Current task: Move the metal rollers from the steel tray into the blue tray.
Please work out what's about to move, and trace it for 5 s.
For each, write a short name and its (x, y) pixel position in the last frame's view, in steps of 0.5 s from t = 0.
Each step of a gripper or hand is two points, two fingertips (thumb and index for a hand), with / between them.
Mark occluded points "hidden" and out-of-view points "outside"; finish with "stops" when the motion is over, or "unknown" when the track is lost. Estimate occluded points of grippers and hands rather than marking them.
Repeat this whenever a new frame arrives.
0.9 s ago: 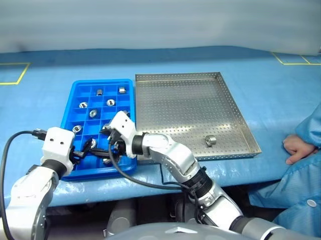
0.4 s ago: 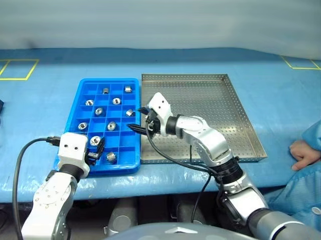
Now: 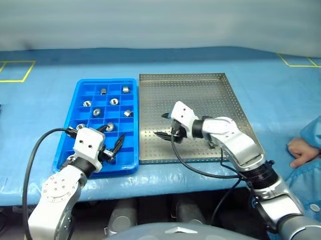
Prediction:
metal roller: (214, 143) hidden (208, 140) (207, 140) (177, 134) (129, 122) (126, 133) (126, 140) (125, 140) (124, 141) (122, 141)
left gripper: (108, 125)/(124, 133) (115, 127)/(131, 135) (112, 125)/(128, 134) (111, 126)/(128, 134) (100, 128)/(118, 135) (81, 130)/(101, 136) (83, 127)/(103, 132) (90, 122)/(109, 127) (101, 117)/(122, 125) (110, 111)/(133, 121) (108, 104)/(131, 113)
right gripper: (153, 133)/(161, 116) (187, 137)/(195, 125) (202, 145)/(208, 133) (203, 145)/(208, 135) (173, 138)/(178, 129) (125, 128)/(130, 118) (121, 130)/(130, 116) (135, 119)/(147, 103) (157, 114)/(171, 101) (175, 113)/(189, 100) (174, 119)/(186, 103)
human hand: (291, 166)/(294, 155) (289, 160)/(290, 151) (291, 157)/(289, 149) (296, 165)/(295, 159) (306, 195)/(303, 187) (305, 215)/(301, 208) (293, 208)/(290, 199) (288, 200)/(286, 192) (300, 177)/(302, 174) (310, 158)/(314, 160) outside

